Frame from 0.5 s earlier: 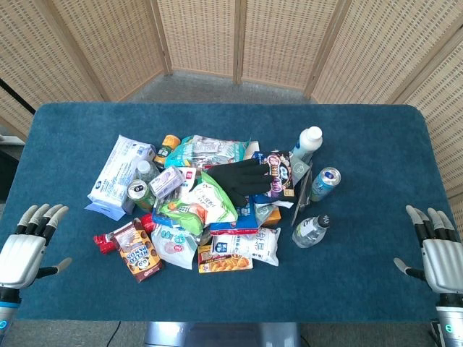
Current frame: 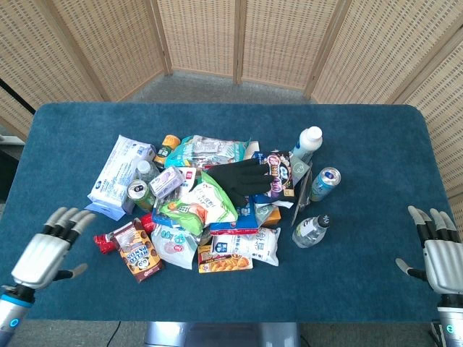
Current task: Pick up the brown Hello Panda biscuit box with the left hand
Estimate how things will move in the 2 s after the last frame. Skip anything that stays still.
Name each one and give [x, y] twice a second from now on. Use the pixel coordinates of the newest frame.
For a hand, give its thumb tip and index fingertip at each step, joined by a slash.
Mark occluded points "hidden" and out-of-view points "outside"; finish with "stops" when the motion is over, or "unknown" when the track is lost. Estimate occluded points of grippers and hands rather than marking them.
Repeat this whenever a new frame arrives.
left hand: [86, 265]/[95, 215] [102, 267]/[135, 230] [107, 265]/[140, 230] [115, 261]/[142, 237] [120, 255]/[143, 234]
right hand: [397, 260]/[409, 207] [406, 258]/[423, 205] [410, 257]/[430, 204] stops

